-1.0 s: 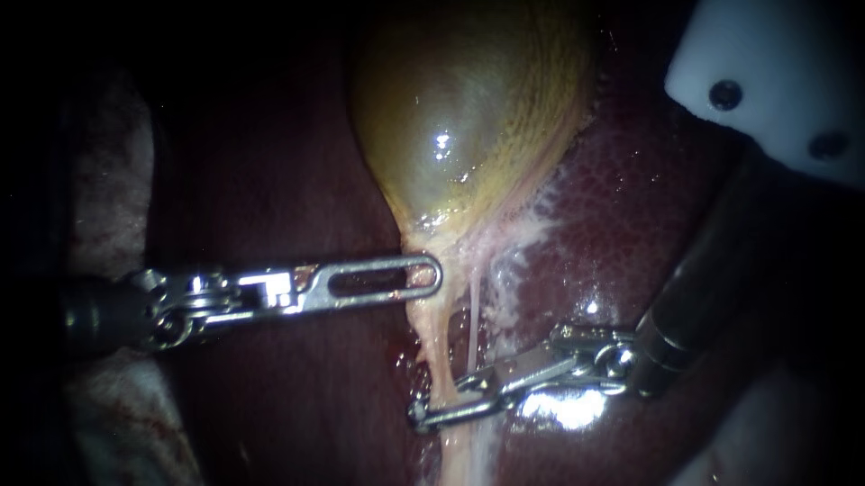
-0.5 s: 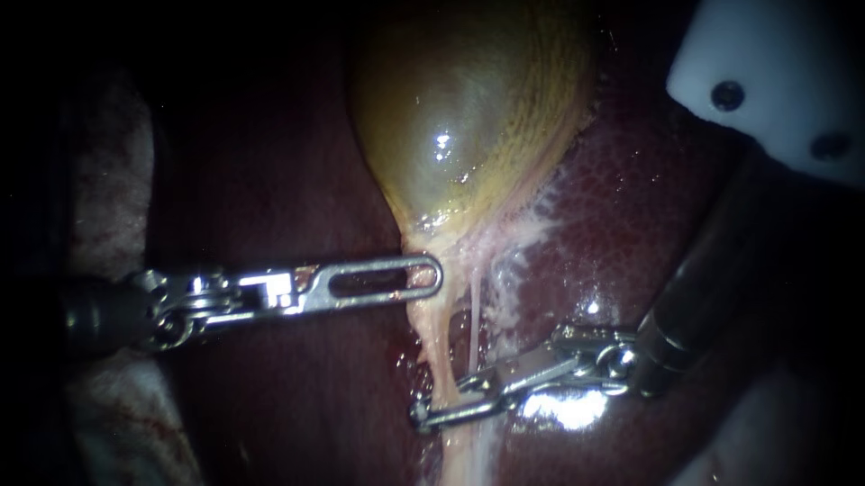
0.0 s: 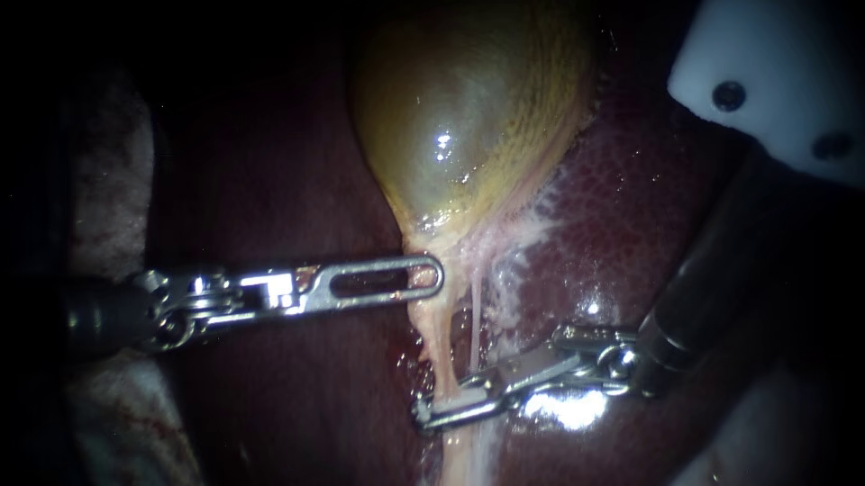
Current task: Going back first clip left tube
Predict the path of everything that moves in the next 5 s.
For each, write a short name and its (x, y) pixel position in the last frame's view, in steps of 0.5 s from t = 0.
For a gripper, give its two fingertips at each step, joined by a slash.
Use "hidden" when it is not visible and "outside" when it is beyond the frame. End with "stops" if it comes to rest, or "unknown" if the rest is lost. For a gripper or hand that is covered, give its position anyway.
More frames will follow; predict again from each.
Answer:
left gripper: (442, 273)/(437, 281) (443, 273)/(438, 281) (443, 273)/(438, 281) (443, 273)/(438, 281) (444, 274)/(438, 282) (444, 275)/(439, 283) (445, 276)/(439, 285) (447, 278)/(442, 286) (450, 279)/(445, 288) (462, 282)/(456, 289) (468, 284)/(462, 291)
right gripper: (416, 401)/(423, 429) (423, 396)/(437, 440) (431, 393)/(445, 448) (448, 376)/(453, 436) (468, 362)/(477, 424) (490, 348)/(505, 411) (511, 335)/(534, 399) (519, 324)/(543, 392) (523, 315)/(547, 386) (529, 312)/(554, 382) (531, 312)/(556, 382)

